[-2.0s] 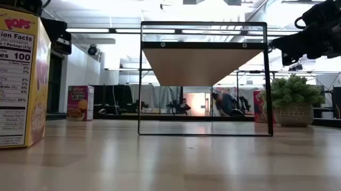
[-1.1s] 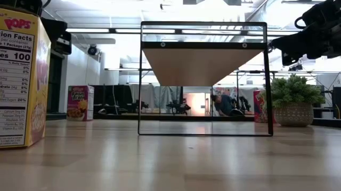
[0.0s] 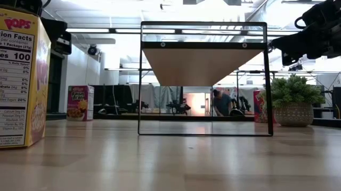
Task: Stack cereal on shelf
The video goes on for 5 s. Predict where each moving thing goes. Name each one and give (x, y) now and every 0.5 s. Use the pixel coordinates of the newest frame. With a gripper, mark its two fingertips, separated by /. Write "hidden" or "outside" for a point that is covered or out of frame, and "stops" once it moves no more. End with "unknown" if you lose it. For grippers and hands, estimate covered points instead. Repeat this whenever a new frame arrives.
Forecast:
robot's right gripper: (272, 43)/(272, 43) (272, 43)/(272, 43) (272, 43)/(272, 43) (272, 43)/(272, 43) (272, 43)/(272, 43) (272, 43)/(272, 43) (272, 43)/(272, 43) (272, 43)/(272, 43) (273, 5)/(273, 5) (252, 46)/(261, 47) (257, 88)/(271, 84)

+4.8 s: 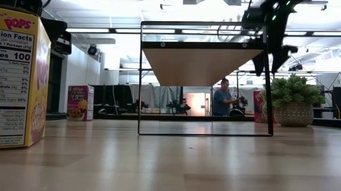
red cereal box: (265, 107) (265, 107) (265, 95) (265, 83) (247, 48) (229, 49) (215, 50) (214, 53) hidden hidden hidden
robot's right gripper: (256, 79)/(270, 77) (256, 95)/(268, 91) (257, 104)/(268, 99) (265, 98)/(271, 96) (229, 32)/(236, 35) (205, 40)/(213, 41) (204, 51)/(213, 52) (203, 55)/(211, 56) (202, 58)/(211, 59) (202, 59)/(212, 59) (199, 58)/(211, 59)

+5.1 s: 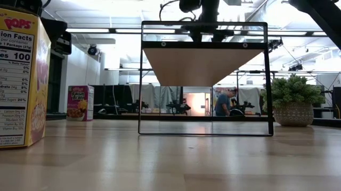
robot's left gripper: (66, 26)/(66, 26) (66, 26)/(66, 26) (66, 26)/(66, 26) (66, 26)/(66, 26) (66, 26)/(66, 26) (66, 26)/(66, 26) (66, 26)/(66, 26) (66, 26)/(66, 26) (66, 26)/(66, 26) (67, 7)/(67, 7) (93, 26)/(93, 24)
robot's right gripper: (198, 55)/(210, 56) (201, 45)/(213, 47) (210, 40)/(220, 40) (231, 52)/(232, 51) (226, 62)/(226, 62) (217, 68)/(217, 68) (215, 67)/(215, 67) (223, 64)/(223, 64) (233, 48)/(233, 48) (237, 13)/(237, 13) (236, 17)/(236, 17)

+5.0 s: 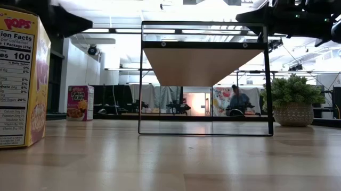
purple Raisin Bran cereal box: (80, 103) (80, 103) (80, 103) (80, 103) (80, 103) (81, 101) (81, 99) (87, 86) (138, 34) (197, 31) (201, 45)
robot's left gripper: (93, 26)/(93, 24) (90, 50)/(94, 52) (85, 71)/(83, 74) (89, 76)/(82, 78) (88, 84)/(80, 85) (87, 85)/(80, 87) (83, 92)/(77, 93) (85, 76)/(83, 76) (136, 18)/(133, 18) (187, 25)/(184, 26) (195, 36)/(191, 38)
robot's right gripper: (236, 17)/(236, 17) (233, 24)/(233, 24) (230, 32)/(230, 32) stops

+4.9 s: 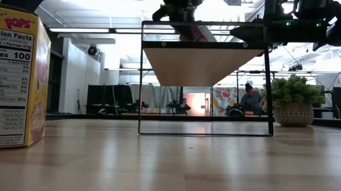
purple Raisin Bran cereal box: (201, 44) (203, 46) (204, 48) (205, 48) (206, 49) stops
robot's left gripper: (194, 36)/(191, 38) (199, 33)/(193, 37) (201, 30)/(195, 36) (183, 21)/(181, 21) (187, 32)/(187, 32) (194, 47)/(194, 47) (194, 56)/(194, 56) (197, 57)/(197, 57) (198, 53)/(198, 53) (196, 55)/(196, 55) (200, 53)/(200, 53)
robot's right gripper: (230, 31)/(230, 31) (230, 31)/(230, 31) (230, 30)/(230, 30) (230, 30)/(230, 30) (230, 30)/(230, 30) (230, 46)/(230, 46) (222, 53)/(222, 53) (219, 58)/(219, 58) (218, 55)/(218, 55) (217, 51)/(217, 51) (217, 51)/(217, 51)

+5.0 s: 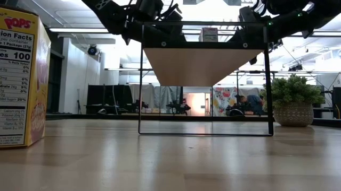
yellow Corn Pops cereal box: (21, 79) (21, 79) (21, 79) (21, 79) (21, 79) (21, 79) (21, 79) (21, 79) (22, 79) (22, 71) (22, 52)
robot's left gripper: (200, 53)/(200, 53) (199, 54)/(199, 54) (198, 51)/(198, 51) (201, 61)/(201, 61) (186, 55)/(186, 55) (145, 27)/(145, 26) outside outside (58, 9)/outside (59, 50)/outside (60, 64)/(6, 58)
robot's right gripper: (217, 51)/(217, 51) (220, 50)/(220, 50) (221, 51)/(221, 51) (221, 49)/(221, 49) (225, 47)/(225, 47) (228, 41)/(228, 41) stops

